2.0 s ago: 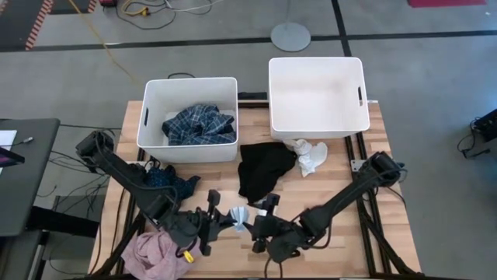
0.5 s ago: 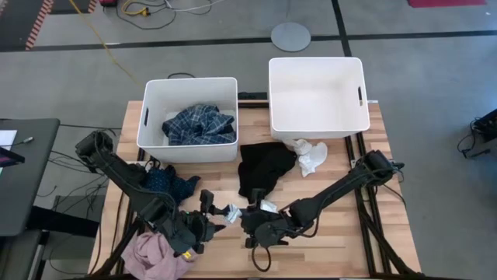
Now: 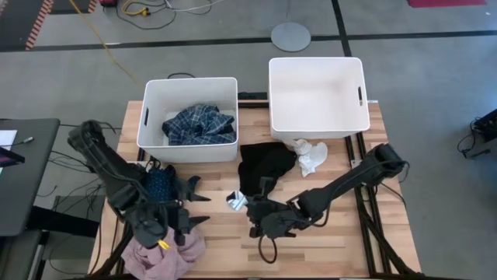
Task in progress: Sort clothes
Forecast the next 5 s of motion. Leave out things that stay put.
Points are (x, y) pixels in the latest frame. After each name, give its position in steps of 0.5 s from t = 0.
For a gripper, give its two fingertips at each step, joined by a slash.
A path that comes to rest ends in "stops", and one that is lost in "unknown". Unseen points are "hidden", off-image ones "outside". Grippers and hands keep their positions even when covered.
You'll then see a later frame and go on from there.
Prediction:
light blue striped sock: (237, 201) (244, 187) (251, 161) (269, 121) (288, 98) hidden (305, 110) (308, 111) (311, 119) (311, 130) (305, 142)
long crumpled white garment: (308, 156) (308, 156) (308, 156) (308, 156) (308, 156) (308, 156) (308, 156) (308, 156) (308, 156) (309, 158) (309, 172)
white plastic bin: (318, 97) (318, 97) (318, 97) (318, 97) (318, 97) (318, 97) (318, 97) (318, 97) (317, 97) (314, 103) (311, 118)
robot's left gripper: (211, 200)/(210, 216) (205, 198)/(203, 213) (201, 201)/(199, 217) (200, 203)/(198, 218) (200, 205)/(198, 220) (200, 205)/(198, 220) (200, 206)/(198, 222) (199, 208)/(196, 224) (200, 212)/(198, 227) stops
robot's right gripper: (240, 199)/(240, 199) (245, 184)/(245, 184) (253, 157)/(253, 157) (272, 121)/(272, 121) (294, 102)/(294, 102) (305, 96)/(306, 96) (306, 104)/(307, 103) (312, 108)/(312, 108) (313, 119)/(314, 119) (307, 135)/(317, 130) (308, 147)/(317, 141)

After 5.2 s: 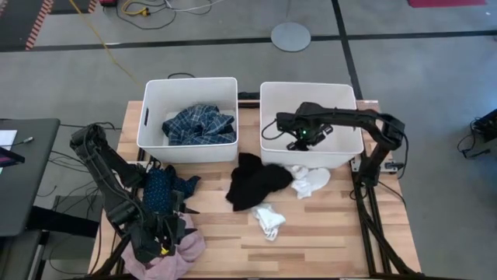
white sock: (269, 221) (269, 221) (269, 221) (269, 221) (269, 221) (269, 221) (269, 221) (271, 220) (271, 219) (266, 216) (254, 205)
robot's left gripper: (199, 214)/(196, 229) (200, 214)/(197, 229) (200, 214)/(197, 229) (200, 213)/(198, 228) (213, 213)/(210, 228) (241, 220)/(236, 233) (262, 213)/(257, 224) (264, 211)/(261, 218) (264, 217)/(263, 217) (261, 208)/(261, 208) (243, 190)/(243, 191)
robot's right gripper: (308, 151)/(317, 145) (310, 125)/(321, 120) (301, 135)/(308, 127) (291, 213)/(291, 198) (279, 235)/(279, 221) (284, 245)/(285, 231) (289, 251)/(290, 237) (288, 250)/(289, 236) (287, 249)/(288, 235) (281, 236)/(284, 223) (266, 217)/(273, 203)

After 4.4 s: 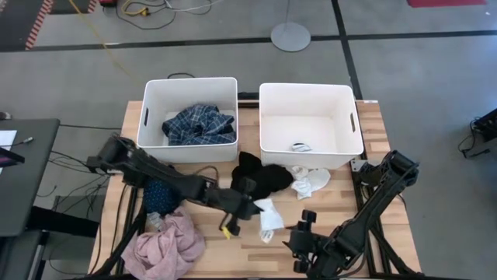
white sock: (269, 218) (256, 208) (245, 205) (240, 215) (240, 215) (243, 210) (256, 181) (269, 152) (289, 123) (302, 115) (306, 114)
robot's left gripper: (263, 212)/(263, 212) (246, 192)/(246, 192) (239, 199)/(239, 199) (236, 209)/(236, 209) (236, 209)/(236, 209) (238, 205)/(237, 205) (230, 177)/(227, 189) (224, 188)/(220, 200) (230, 211)/(225, 222) (236, 218)/(230, 229) (234, 223)/(228, 234)
robot's right gripper: (282, 241)/(285, 228) (271, 220)/(277, 206) (249, 208)/(257, 192) (238, 224)/(240, 206) (236, 220)/(237, 209) (237, 215)/(237, 215) (247, 198)/(247, 198) (265, 155)/(265, 155) (287, 125)/(287, 125) (298, 120)/(298, 120) (304, 119)/(305, 119)

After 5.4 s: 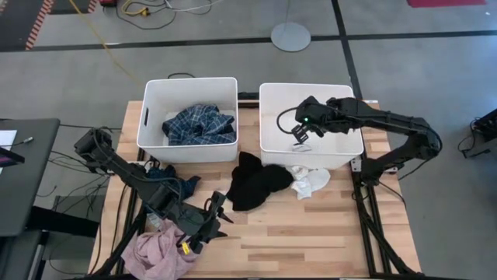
long crumpled white garment: (308, 180) (308, 180) (308, 180) (308, 180) (308, 180) (308, 180) (308, 180) (309, 180) (306, 187) (302, 195) (297, 202)
robot's left gripper: (233, 223)/(227, 235) (231, 224)/(226, 235) (230, 223)/(224, 234) (230, 223)/(224, 234) (230, 221)/(225, 232) (231, 222)/(226, 233) (231, 222)/(226, 233) (231, 222)/(226, 233) (232, 222)/(227, 233) (235, 217)/(230, 229) (245, 214)/(241, 226)
robot's right gripper: (305, 120)/(306, 119) (301, 123)/(309, 116) (286, 130)/(293, 120) (290, 166)/(296, 154) (299, 200)/(304, 187) (295, 206)/(301, 195) (299, 199)/(305, 190) (303, 190)/(309, 185) (301, 189)/(301, 189) (296, 199)/(296, 199) (294, 209)/(294, 209)

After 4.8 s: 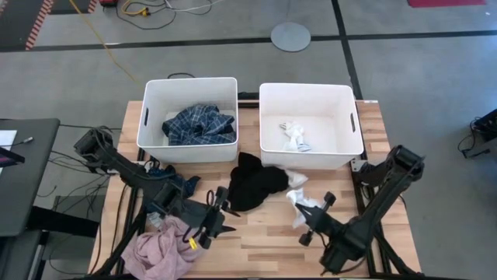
light blue striped sock: (301, 148) (301, 148) (302, 149) (305, 150) (307, 152) (309, 153) (311, 155) stops
white sock: (294, 136) (294, 136) (294, 137) (295, 139) (296, 141) (297, 142) (297, 144) stops
long crumpled white garment: (301, 199) (294, 205) (291, 208) (293, 212) (291, 213) (290, 213) (288, 214) (276, 203) (264, 191) (259, 181) (261, 142)
robot's left gripper: (241, 217)/(236, 228) (250, 210)/(245, 224) (272, 204)/(269, 221) (287, 201)/(283, 217) (300, 219)/(292, 234) (294, 231)/(294, 232) (292, 226)/(292, 226) (278, 210)/(278, 210) (269, 185)/(269, 185) (269, 164)/(269, 164) (270, 123)/(270, 123)
robot's right gripper: (295, 205)/(295, 205) (292, 212)/(292, 212) (294, 220)/(294, 220) (294, 230)/(294, 230) (290, 232)/(290, 232) (290, 233)/(290, 232) (297, 248)/(298, 239) (299, 253)/(300, 239) (298, 249)/(299, 235) (297, 249)/(299, 236) (286, 248)/(289, 235)

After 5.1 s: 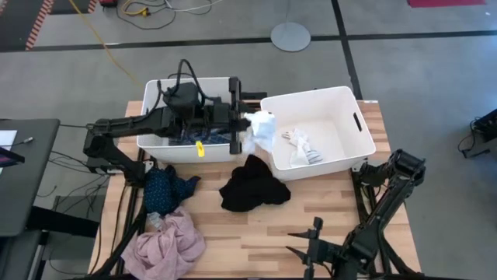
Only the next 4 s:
long crumpled white garment: (260, 132) (280, 135) (278, 139) (276, 144) (275, 143) (272, 146) (271, 153) (269, 159) (268, 162)
robot's left gripper: (271, 117)/(271, 117) (287, 111)/(287, 111) (299, 120)/(299, 120) (291, 125)/(291, 129) (282, 122)/(281, 134) (281, 127)/(281, 127) (279, 141)/(279, 142) (277, 151)/(277, 151) (276, 158)/(275, 158)
robot's right gripper: (285, 247)/(288, 234) (282, 242)/(285, 231) (282, 243)/(285, 231) (282, 243)/(285, 231) (282, 243)/(285, 231) (283, 221)/(289, 211) (284, 175)/(293, 166) (278, 163)/(288, 152) (272, 155)/(280, 144)

